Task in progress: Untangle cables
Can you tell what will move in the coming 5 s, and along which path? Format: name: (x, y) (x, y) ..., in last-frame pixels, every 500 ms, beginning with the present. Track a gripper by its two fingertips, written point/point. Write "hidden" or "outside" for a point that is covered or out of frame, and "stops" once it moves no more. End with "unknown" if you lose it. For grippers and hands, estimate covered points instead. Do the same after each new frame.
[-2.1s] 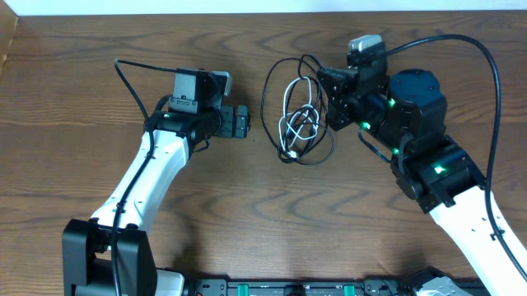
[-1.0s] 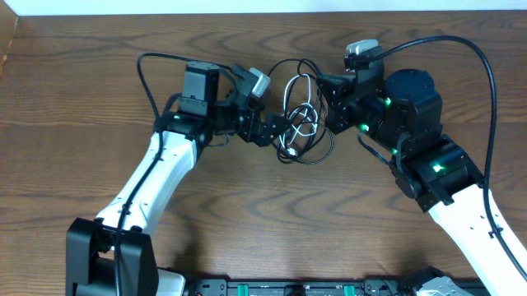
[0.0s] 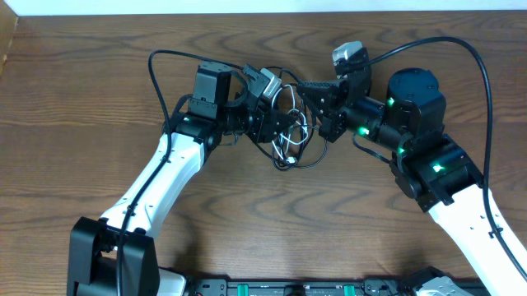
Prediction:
white cable: (288, 127) (277, 126) (268, 129) (266, 149) (265, 153) (265, 153) (264, 153) (274, 143) (305, 117) (322, 118) (326, 92)
black cable with large plug: (288, 127) (279, 127) (270, 132) (261, 152) (257, 152) (257, 151) (257, 151) (268, 147) (295, 136) (299, 138) (301, 119)
black cable with small plug: (291, 123) (286, 121) (279, 124) (264, 150) (261, 155) (261, 155) (261, 155) (269, 148) (290, 132) (301, 132) (305, 113)
robot's left gripper: (280, 108)/(295, 121) (286, 113)/(286, 114) (262, 88)/(263, 89) (258, 80)/(259, 81) (222, 101)/(223, 101) (199, 105)/(201, 105) (190, 108)/(213, 110) (186, 107)/(218, 110) (186, 107)/(218, 110) (214, 107)/(243, 112) (220, 107)/(248, 113)
robot's right gripper: (299, 88)/(299, 88) (300, 88)/(300, 88) (334, 91)/(360, 88) (318, 101)/(362, 93) (281, 122)/(314, 113) (257, 150)/(285, 145) (257, 147)/(287, 144) (261, 153)/(261, 153) (296, 96)/(296, 96) (314, 87)/(314, 87) (324, 60)/(324, 60)

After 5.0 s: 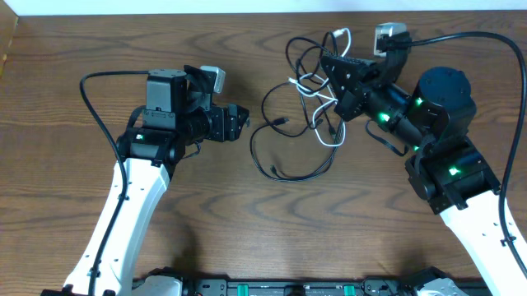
white cable: (326, 92) (328, 92) (330, 91) (332, 93) (333, 95) (316, 93) (313, 103) (304, 118) stops
black cable with large plug: (301, 119) (303, 120) (306, 121) (307, 122) (307, 123) (280, 115) (283, 136) (295, 136) stops
black cable with small plug: (305, 113) (307, 114) (310, 115) (312, 116) (314, 117) (297, 116) (295, 119) (296, 136) stops
robot's left gripper: (220, 107)/(248, 113) (255, 107)/(278, 119) (289, 114)/(311, 134) (315, 115)/(335, 136) (320, 110)/(321, 111) (250, 59)/(251, 60) (242, 55)/(244, 56) (245, 70)/(246, 71) (229, 92)/(239, 93) (222, 95)/(239, 96) (221, 95)/(239, 96)
robot's right gripper: (324, 60)/(324, 60) (331, 58)/(331, 58) (331, 57)/(331, 57) (331, 60)/(331, 60) (331, 62)/(331, 62) (346, 81)/(346, 81) (341, 90)/(345, 90) (341, 91)/(341, 91) (316, 113)/(325, 117) (304, 122)/(314, 129) (312, 121)/(320, 126)

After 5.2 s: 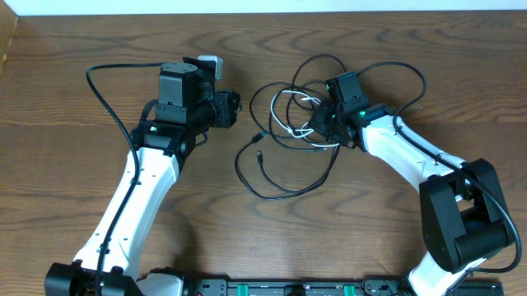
white cable: (304, 118) (302, 116) (289, 103) (279, 92) (284, 91) (285, 91) (283, 92) (272, 90) (269, 103) (274, 115) (276, 117)
black cable with large plug: (295, 136) (292, 132) (283, 128) (276, 125) (277, 127) (278, 127) (276, 130) (265, 135) (259, 141) stops
black cable with small plug: (296, 136) (295, 134) (289, 134) (285, 134) (286, 134) (287, 134) (287, 135) (276, 135) (270, 137) stops
robot's left gripper: (221, 95)/(239, 97) (221, 98)/(239, 99) (220, 99)/(240, 100) (230, 102)/(261, 108) (257, 105)/(279, 126) (262, 111)/(281, 135) (278, 119)/(279, 120) (234, 123)/(236, 123) (220, 100)/(222, 100) (225, 100)/(227, 101) (226, 101)/(227, 101)
robot's right gripper: (317, 123)/(317, 123) (299, 98)/(299, 98) (272, 70)/(272, 70) (272, 61)/(272, 61) (283, 55)/(283, 55) (280, 57)/(280, 57) (278, 61)/(278, 61) (292, 55)/(292, 55) (301, 53)/(301, 60) (301, 54)/(301, 61) (297, 80)/(303, 93)

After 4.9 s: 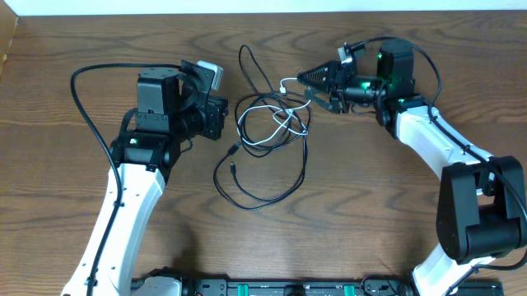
white cable: (277, 118) (275, 117) (273, 119) (272, 121) (271, 122) (269, 123) (280, 113) (325, 99) (363, 98) (356, 101) (348, 110)
black cable with large plug: (263, 141) (264, 141) (266, 141) (270, 142) (272, 142) (272, 142) (272, 144) (293, 142) (314, 142) (312, 145) (306, 149)
black cable with small plug: (272, 140) (272, 142) (272, 143) (272, 144) (272, 145) (272, 145) (274, 142) (298, 140) (321, 144) (319, 145) (315, 146)
robot's left gripper: (226, 101)/(227, 101) (227, 103)/(228, 104) (226, 103)/(227, 104) (225, 103)/(228, 104) (211, 98)/(242, 109) (211, 98)/(242, 109) (211, 100)/(242, 111) (211, 101)/(242, 112) (222, 99)/(254, 114) (269, 91)/(290, 120) (286, 75)/(304, 112)
robot's right gripper: (299, 78)/(305, 92) (263, 102)/(273, 112) (261, 128)/(275, 138) (272, 141)/(296, 152) (273, 144)/(296, 154) (279, 150)/(279, 150) (266, 101)/(266, 101) (356, 31)/(356, 31) (385, 23)/(385, 23) (355, 47)/(355, 47) (340, 71)/(340, 71)

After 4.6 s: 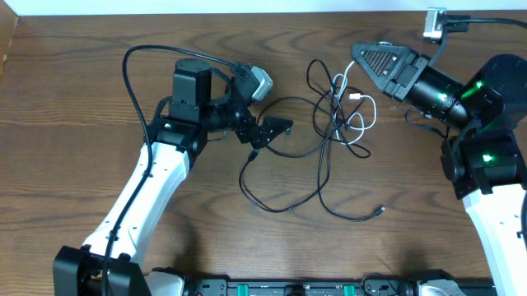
white cable: (355, 102) (347, 112) (333, 130) (319, 125) (289, 118) (309, 118) (278, 118) (272, 114) (272, 115) stops
black cable with large plug: (311, 146) (305, 150) (288, 164) (274, 156) (245, 137) (218, 134) (221, 140) (227, 141) (233, 142) (236, 144) (239, 147)
black cable with small plug: (319, 145) (314, 146) (309, 152) (301, 147) (282, 136) (280, 128) stops
robot's left gripper: (272, 91)/(292, 123) (286, 70)/(305, 106) (290, 72)/(301, 93) (285, 75)/(286, 76) (178, 53)/(180, 53) (122, 68)/(124, 68) (121, 68)/(122, 68) (156, 64)/(157, 64) (166, 77)/(167, 77) (174, 79)/(176, 79) (207, 81)/(208, 81)
robot's right gripper: (352, 51)/(352, 51) (333, 80)/(333, 80) (316, 96)/(316, 96) (317, 91)/(317, 91) (325, 86)/(325, 86) (421, 124)/(421, 124) (476, 145)/(476, 145) (382, 110)/(402, 117) (289, 117)/(311, 116) (277, 107)/(302, 103) (273, 102)/(298, 101)

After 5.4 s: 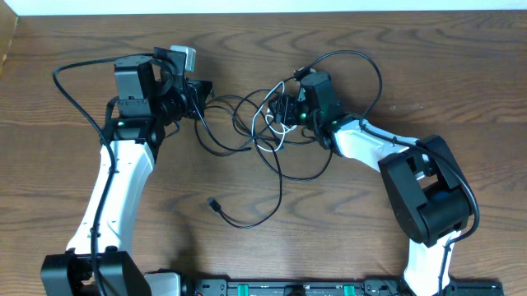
white cable: (273, 118) (275, 119) (326, 107) (369, 109) (407, 121) (417, 126) (414, 126) (413, 127) (408, 126) (400, 127) (393, 131)
black cable with large plug: (241, 148) (241, 148) (262, 144) (258, 140) (239, 135) (208, 139) (183, 148) (161, 156) (152, 138) (148, 150) (140, 174)
black cable with small plug: (281, 127) (282, 128) (320, 134) (335, 139) (334, 143) (334, 143) (332, 142) (331, 141) (330, 141) (324, 141) (317, 144)
robot's left gripper: (210, 83)/(211, 84) (210, 83)/(211, 84) (207, 83)/(209, 84) (188, 85)/(189, 85) (131, 93)/(133, 93) (80, 118)/(81, 117) (19, 157)/(20, 156) (1, 172)/(1, 170) outside outside outside
robot's right gripper: (270, 102)/(288, 103) (281, 102)/(281, 102) (343, 59)/(343, 59) (454, 71)/(454, 71) (494, 92)/(494, 92) (512, 105)/(512, 105) (504, 104)/(504, 104) (503, 104)/(503, 104) (490, 101)/(490, 101) (487, 101)/(487, 101) (484, 103)/(484, 103)

